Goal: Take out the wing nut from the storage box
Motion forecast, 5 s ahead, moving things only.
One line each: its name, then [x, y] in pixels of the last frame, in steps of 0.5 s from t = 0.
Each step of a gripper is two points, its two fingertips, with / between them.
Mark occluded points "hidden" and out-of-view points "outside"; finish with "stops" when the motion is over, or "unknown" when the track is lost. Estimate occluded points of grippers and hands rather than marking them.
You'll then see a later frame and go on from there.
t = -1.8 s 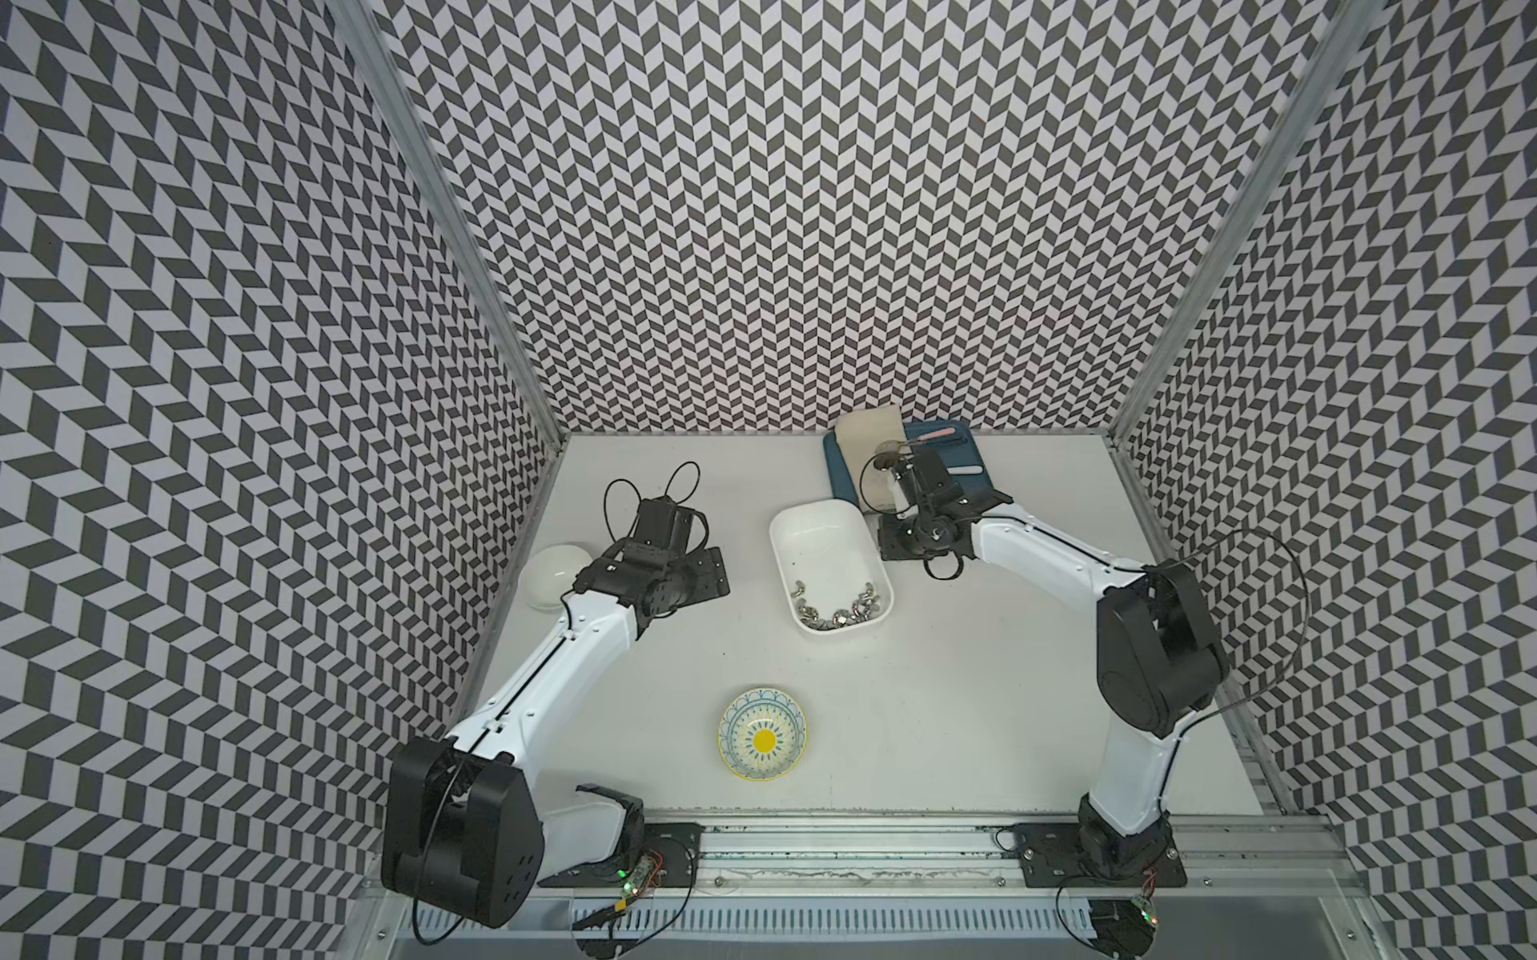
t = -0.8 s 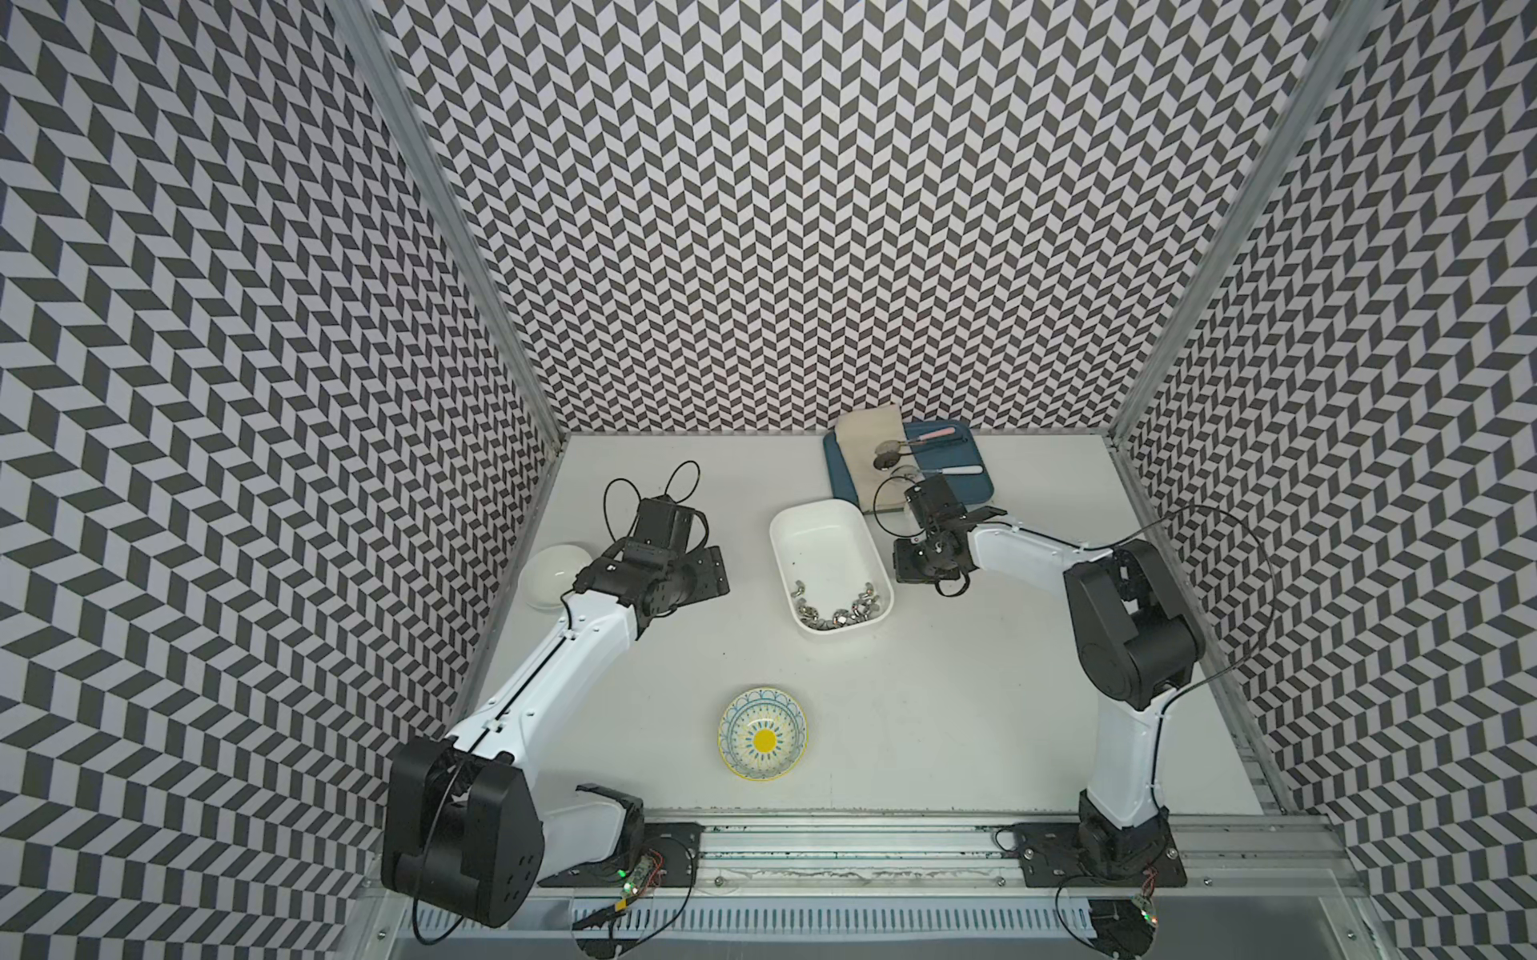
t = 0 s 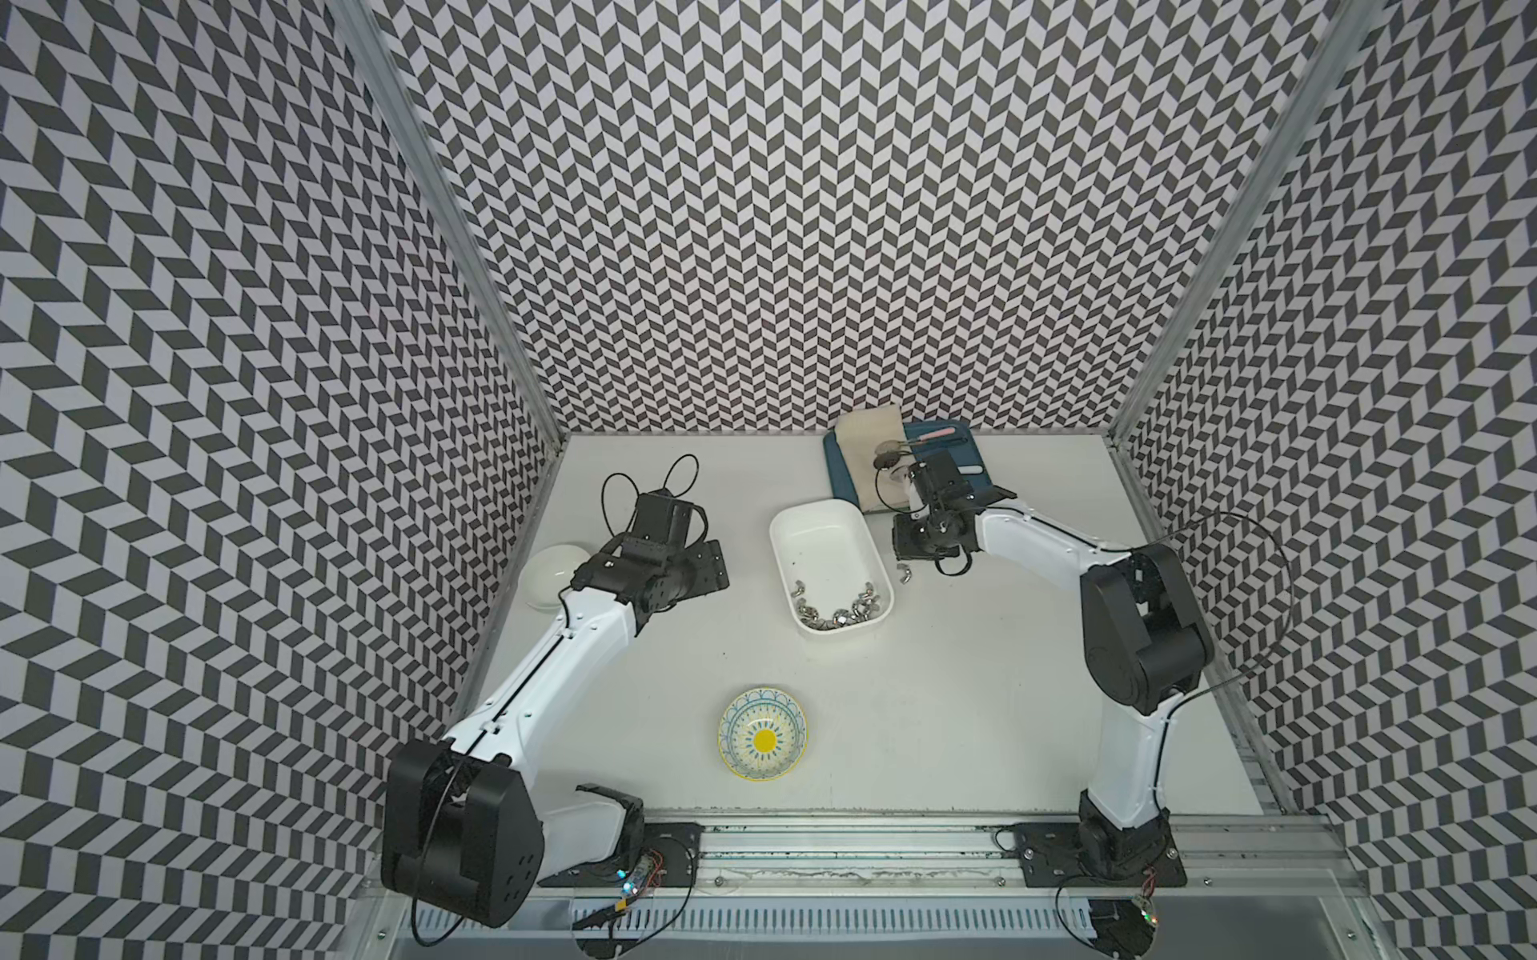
robot's right gripper: [893, 546]/[907, 547] [812, 562]/[826, 559] [799, 587]/[814, 584] [801, 595]/[815, 593] [788, 576]/[802, 575] [793, 584]/[804, 583] [800, 581]/[804, 580] [815, 572]/[817, 572] [851, 520]/[853, 520] [925, 554]/[927, 554] [921, 561]/[923, 561]

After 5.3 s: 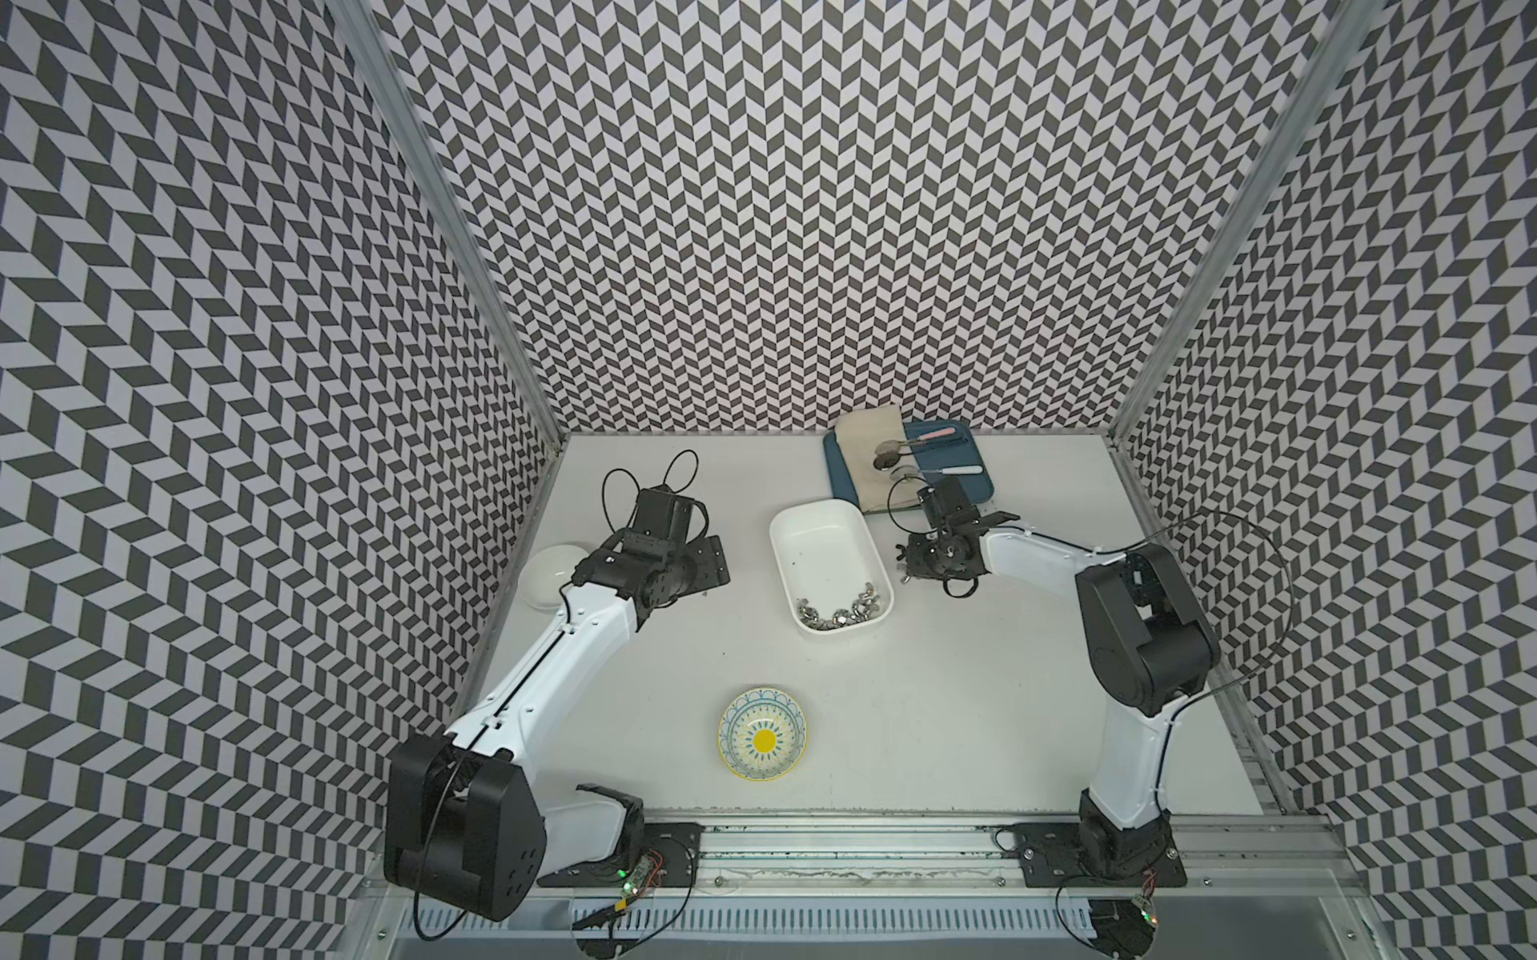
white storage box: [831, 566] [831, 566] [831, 566] [831, 566] [830, 566] [824, 567] [802, 571] stops
silver wing nut: [867, 588] [867, 588] [867, 588] [867, 588] [867, 588] [862, 584] [838, 574] [831, 574] [831, 574] hidden hidden
silver wing nut: [872, 602] [872, 602] [872, 602] [872, 602] [872, 601] [868, 596] [848, 590] [841, 590] [841, 590] hidden hidden
robot's right gripper: [920, 564]/[921, 564] [915, 566]/[923, 567] [880, 526]/[898, 527] [857, 551]/[878, 548] [865, 559]/[876, 557] [860, 558]/[863, 557] [827, 551]/[829, 549] [808, 552]/[817, 540] [813, 521]/[837, 509] [814, 575]/[834, 570] [820, 578]/[837, 573]

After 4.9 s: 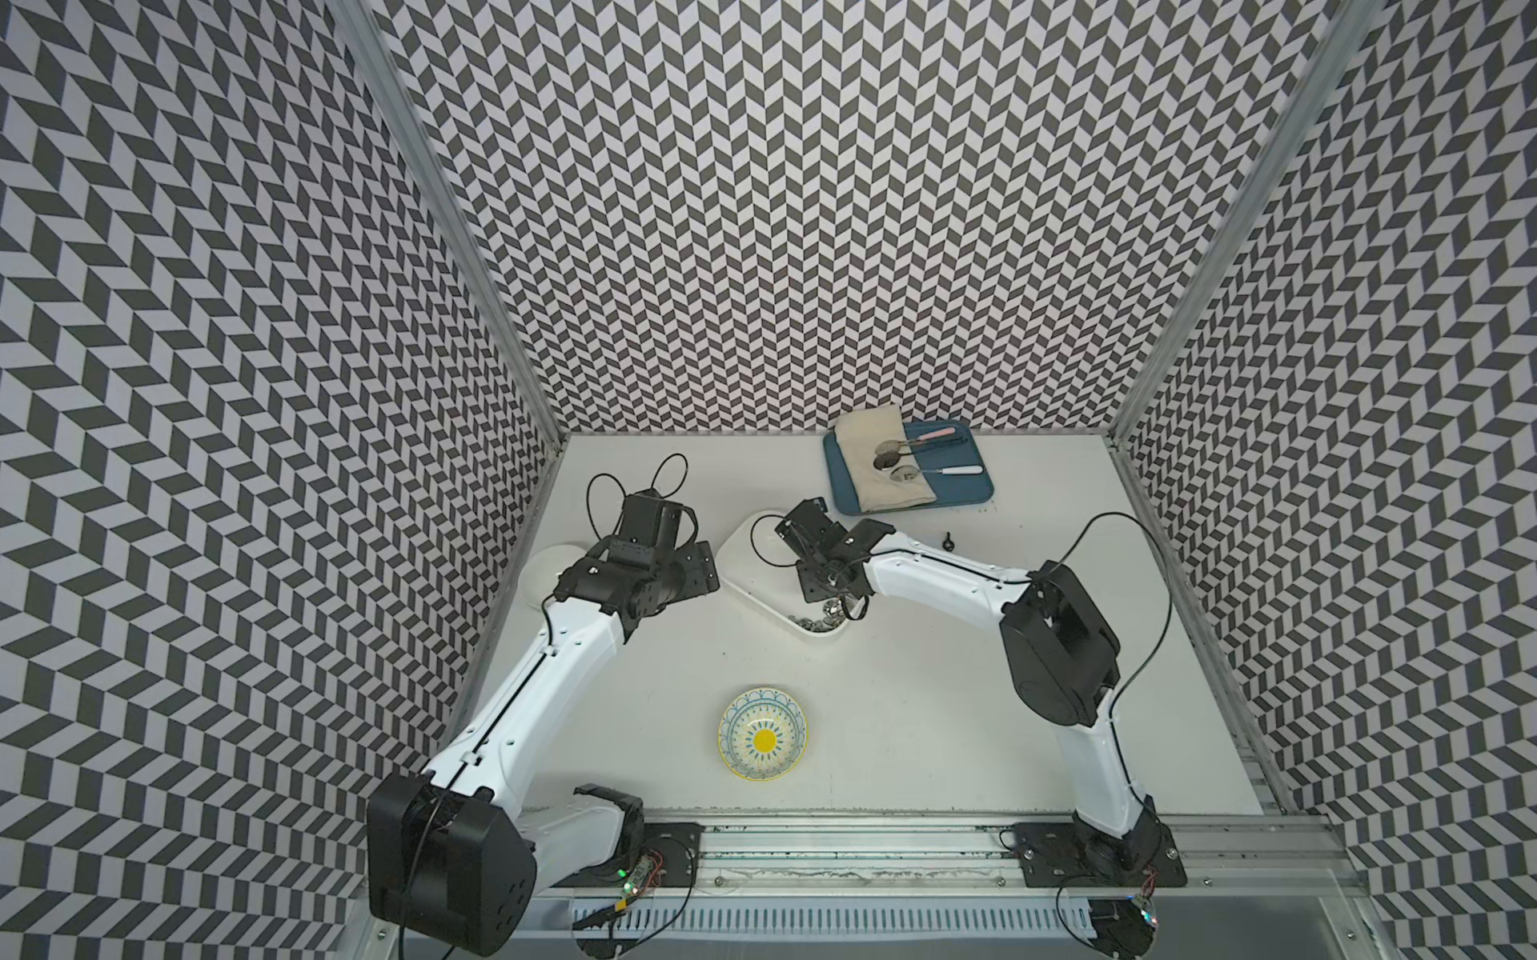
robot's right gripper: [818, 578]/[837, 573] [824, 569]/[840, 565] [827, 570]/[837, 567] [827, 569]/[834, 567] [820, 564]/[823, 563] [809, 559]/[811, 558] [871, 528]/[873, 528] [937, 564]/[939, 564] [933, 572]/[935, 572] [929, 570]/[938, 571] [898, 517]/[911, 518]

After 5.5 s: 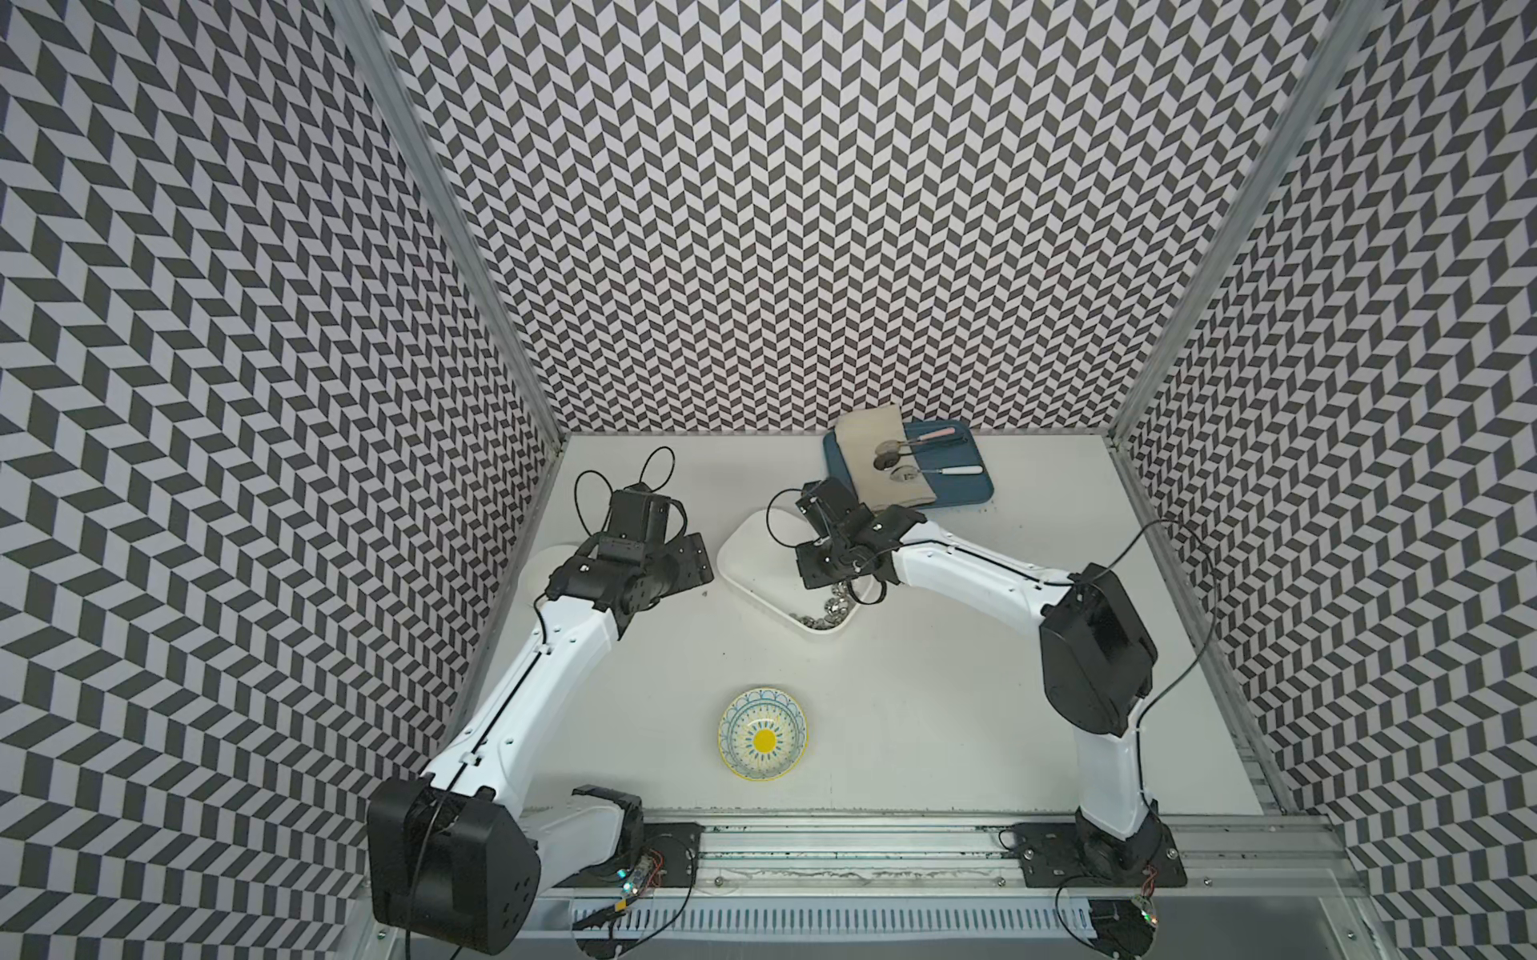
robot's right gripper: [807, 565]/[820, 562] [826, 581]/[839, 578] [837, 578]/[850, 576] [838, 578]/[851, 576] [830, 572]/[841, 571] [824, 564]/[836, 562] [829, 565]/[831, 564] [831, 521]/[833, 521] [943, 544]/[945, 544] [954, 554]/[956, 555] [950, 563]/[952, 563]

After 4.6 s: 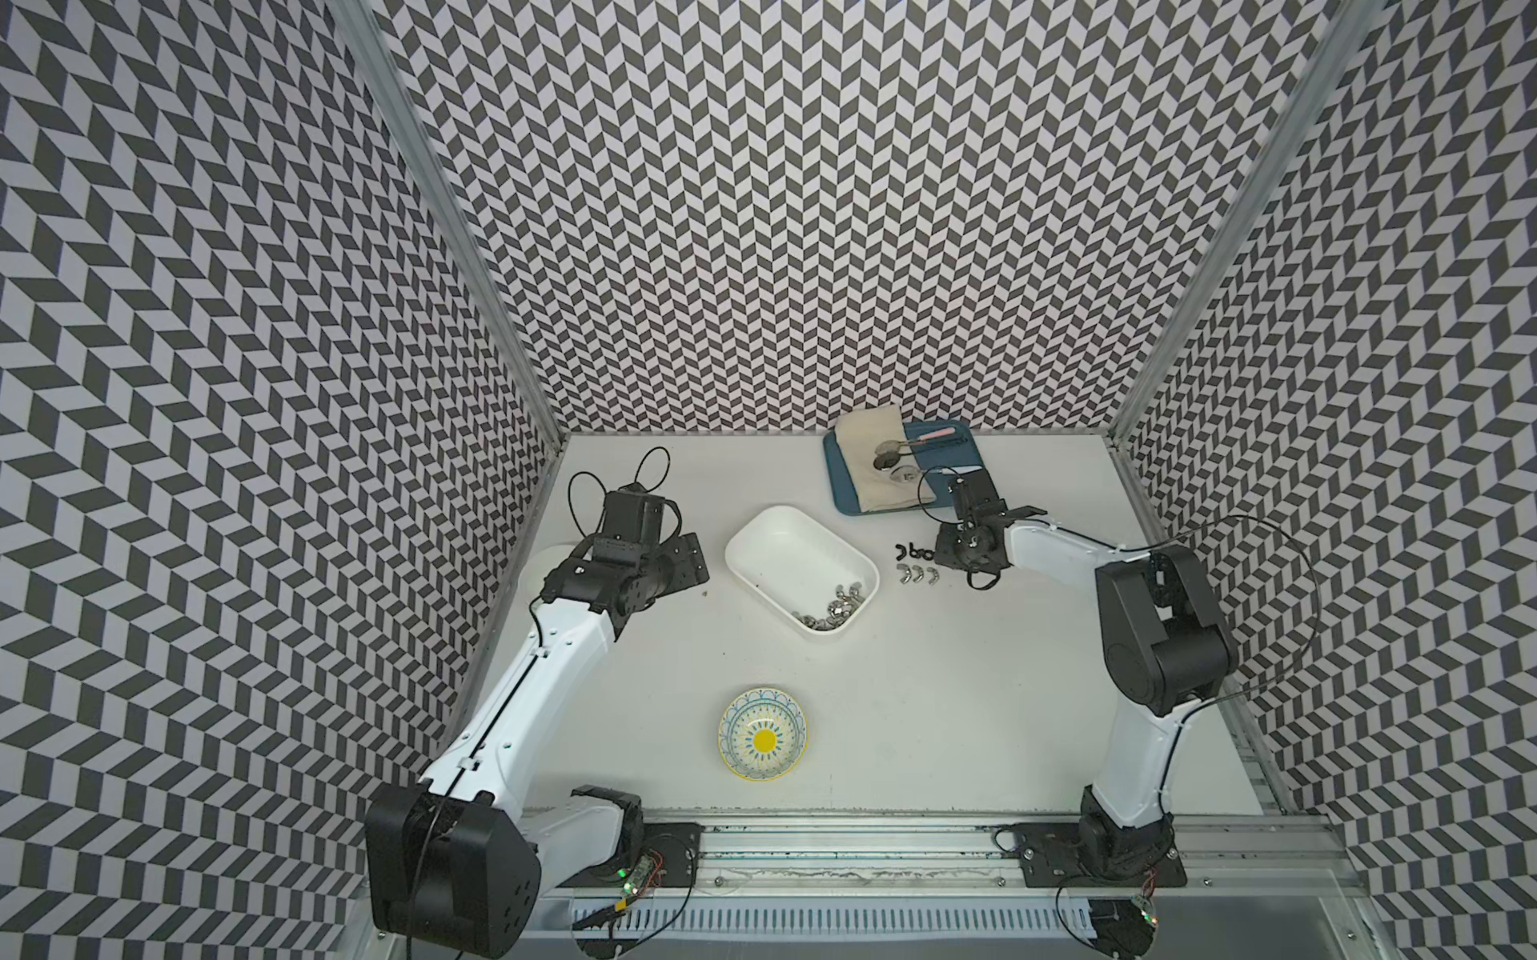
robot's right gripper: [953, 555]/[955, 555] [948, 563]/[952, 564] [940, 551]/[952, 553] [834, 540]/[848, 538] [828, 586]/[841, 582] [830, 597]/[843, 593] [826, 590]/[832, 589] [811, 568]/[816, 567] stops

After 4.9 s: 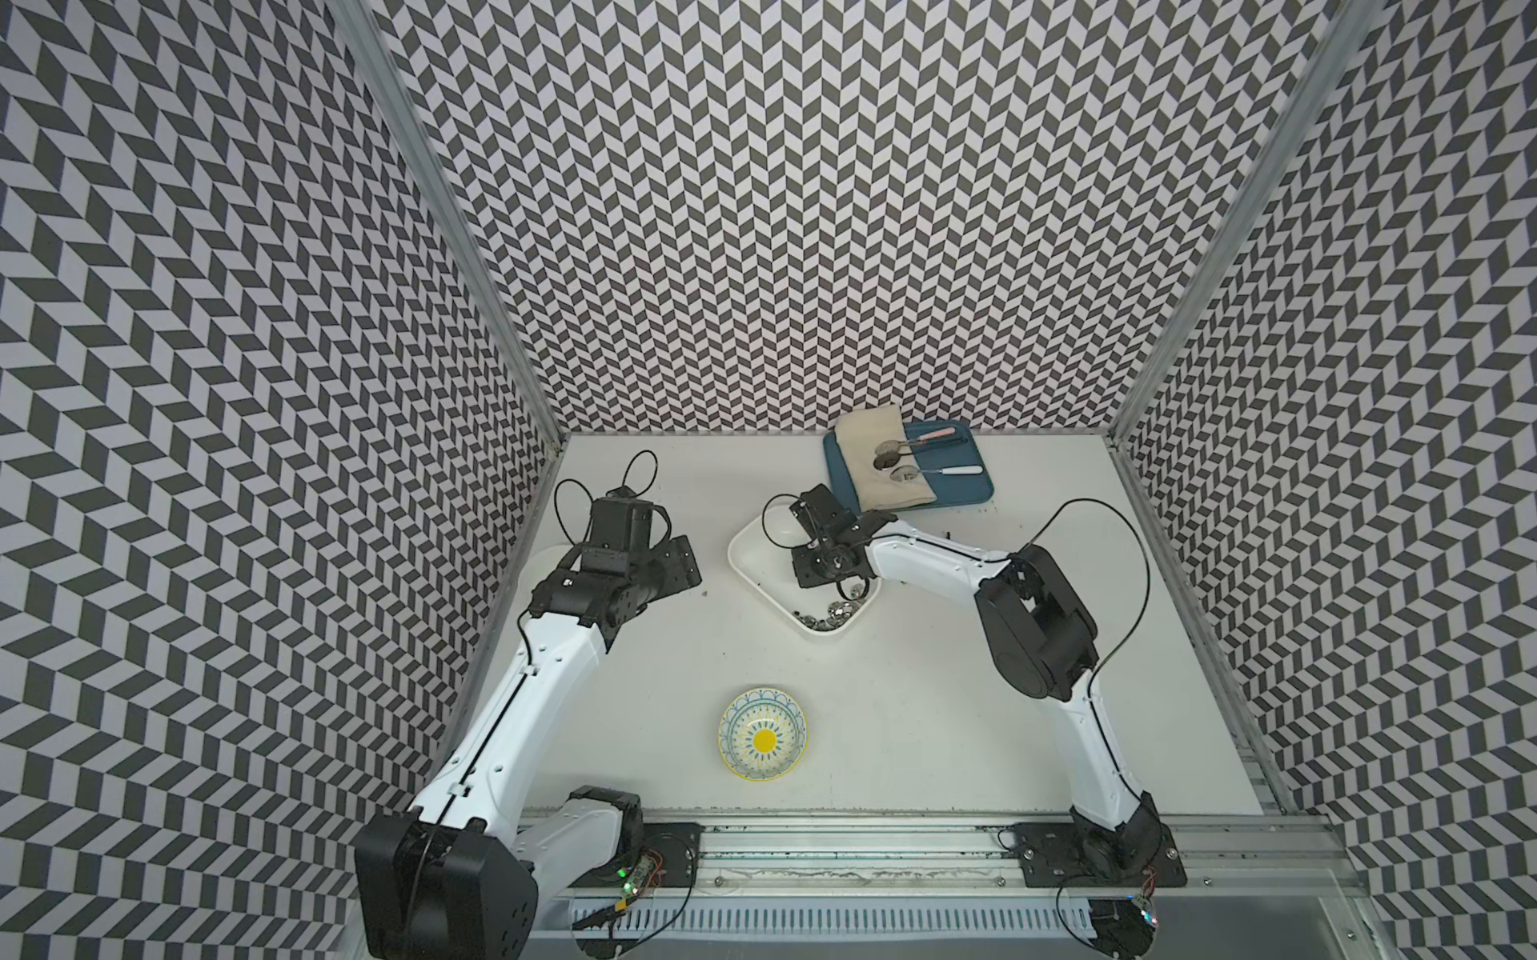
robot's right gripper: [804, 570]/[814, 568] [805, 575]/[810, 574] [802, 558]/[805, 558] [888, 537]/[890, 537] [904, 589]/[907, 589] [896, 592]/[905, 592] [884, 550]/[899, 550] [793, 565]/[809, 558] [802, 609]/[821, 597] [800, 614]/[809, 608] [795, 582]/[798, 580]

